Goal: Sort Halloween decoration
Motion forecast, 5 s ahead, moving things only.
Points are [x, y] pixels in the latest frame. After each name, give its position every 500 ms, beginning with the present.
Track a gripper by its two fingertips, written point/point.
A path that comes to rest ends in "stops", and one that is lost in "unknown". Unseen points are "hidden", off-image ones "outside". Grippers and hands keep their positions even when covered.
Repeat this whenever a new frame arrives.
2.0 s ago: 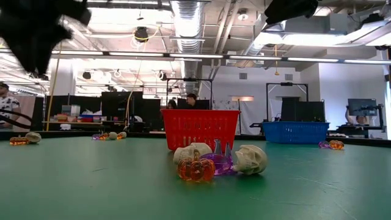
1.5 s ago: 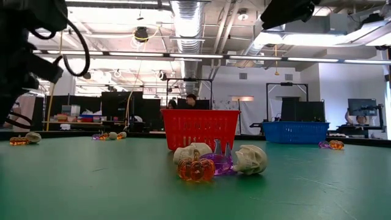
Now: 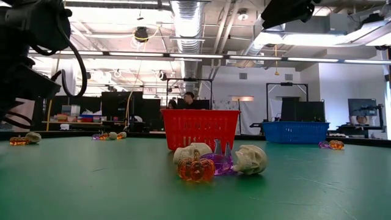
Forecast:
purple translucent ornament: hidden hidden hidden [234, 78] [281, 108] hidden hidden hidden hidden hidden hidden
robot's left gripper: outside [3, 123]/[3, 123] [146, 68]/[146, 68] [248, 82]/[248, 82] [282, 106]/[283, 106] [275, 102]/[280, 97] [193, 39]/[194, 38] outside outside outside outside
robot's right gripper: [262, 19]/[263, 28] [262, 19]/[263, 28] [266, 26]/[267, 33] [272, 23]/[274, 27] [283, 26]/[287, 28] [286, 23]/[289, 26] [302, 31]/[303, 40] outside outside outside outside

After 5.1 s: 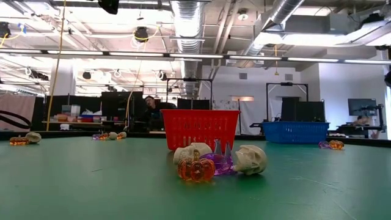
robot's left gripper: outside outside outside outside outside [122, 1]/outside stops
robot's right gripper: outside outside outside outside outside [333, 79]/[334, 79] [279, 82]/[282, 84] [342, 127]/[364, 129] [348, 151]/[372, 154] [349, 153]/[365, 155] [348, 153]/[353, 154]

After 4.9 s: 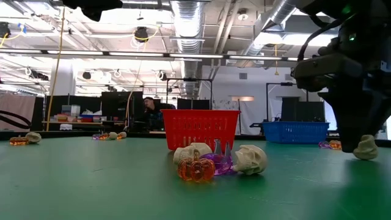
small beige skull: [365, 148] [366, 153] [367, 153] [367, 153] [358, 151] [341, 149] [334, 148] [332, 148] [332, 148] [331, 148] [307, 127]
robot's right gripper: [351, 153]/[357, 154] [319, 133]/[321, 134] [353, 129]/[361, 133] [351, 128]/[372, 135] [372, 174]/outside [357, 154]/[368, 153] [344, 130]/[352, 128] [328, 134]/[336, 129] [325, 157]/[332, 151] [325, 156]/[329, 153] [309, 131]/[312, 130]

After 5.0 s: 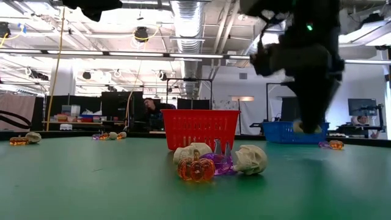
robot's right gripper: [309, 131]/[312, 130] [210, 90]/[214, 93] [205, 94]/[215, 100] [276, 62]/[280, 79] outside outside outside outside outside outside outside

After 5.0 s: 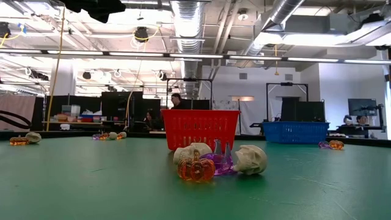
robot's left gripper: [125, 8]/[122, 5] [125, 8]/[122, 5] [125, 8]/[122, 5] [125, 7]/[122, 5] [125, 7]/[122, 5] [125, 7]/[122, 5] [124, 11]/[121, 9] [82, 65]/[79, 62] [56, 90]/[55, 87] [22, 122]/[23, 123] [21, 132]/[18, 135]
robot's right gripper: outside outside outside outside outside outside outside [248, 63]/[246, 63] [242, 15]/[239, 17] outside outside/[258, 3]

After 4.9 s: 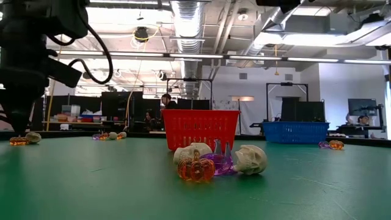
orange translucent pumpkin: [18, 141] [18, 141] [18, 141] [9, 98] hidden hidden hidden hidden hidden hidden hidden
small beige skull: [33, 137] [37, 137] [38, 138] [38, 138] [38, 138] [38, 138] [38, 138] [38, 138] [39, 138] [39, 138] [99, 112]
robot's left gripper: [20, 131]/[18, 133] [19, 141]/[14, 146] [10, 144]/[6, 146] outside outside outside [37, 102]/[17, 89] [45, 129]/[35, 131] [44, 136]/[35, 138] [37, 145]/[26, 148] [82, 126]/[79, 127]
robot's right gripper: outside/[257, 2] [268, 1]/[265, 6] outside/[267, 4] [266, 6]/[263, 10] [266, 6]/[263, 9] [254, 18]/[252, 20] [248, 26]/[247, 28] [250, 27]/[249, 29] [252, 30]/[251, 33] [258, 26]/[256, 29] [258, 26]/[256, 29]

